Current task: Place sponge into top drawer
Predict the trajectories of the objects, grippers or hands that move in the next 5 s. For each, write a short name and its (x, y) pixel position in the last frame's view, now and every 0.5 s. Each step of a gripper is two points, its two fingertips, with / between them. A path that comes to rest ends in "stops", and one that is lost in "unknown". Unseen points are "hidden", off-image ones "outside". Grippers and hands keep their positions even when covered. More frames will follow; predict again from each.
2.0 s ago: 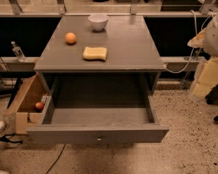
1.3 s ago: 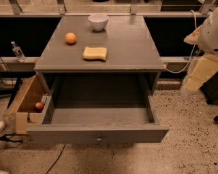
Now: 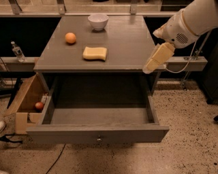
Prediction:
robot gripper: (146, 72)/(145, 68) (142, 70)/(140, 66) (130, 66)/(129, 63) (120, 64)/(118, 60) (113, 63)/(112, 59) (107, 62)/(106, 57) (101, 60)/(100, 55) (97, 63)/(97, 55) (95, 63)/(96, 52) (95, 59)/(97, 51) (96, 57)/(97, 50)

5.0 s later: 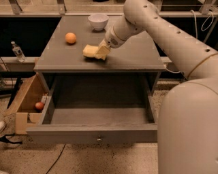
yellow sponge: (95, 52) (99, 53) (100, 55) (100, 58) (102, 71) (103, 86) (103, 96) (102, 98) (101, 100) (101, 101) (102, 101)
robot gripper: (96, 57)/(97, 50) (101, 58)/(102, 50) (102, 61)/(103, 53) (102, 64)/(103, 55) (104, 77)/(105, 68) (104, 92)/(106, 83) (104, 102)/(106, 93) (103, 103)/(105, 95) (102, 105)/(104, 98) stops

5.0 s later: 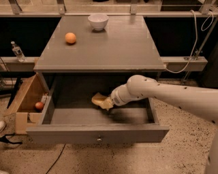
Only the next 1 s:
robot gripper: (102, 106)/(104, 99) (103, 110)/(105, 103) (110, 111)/(110, 106)

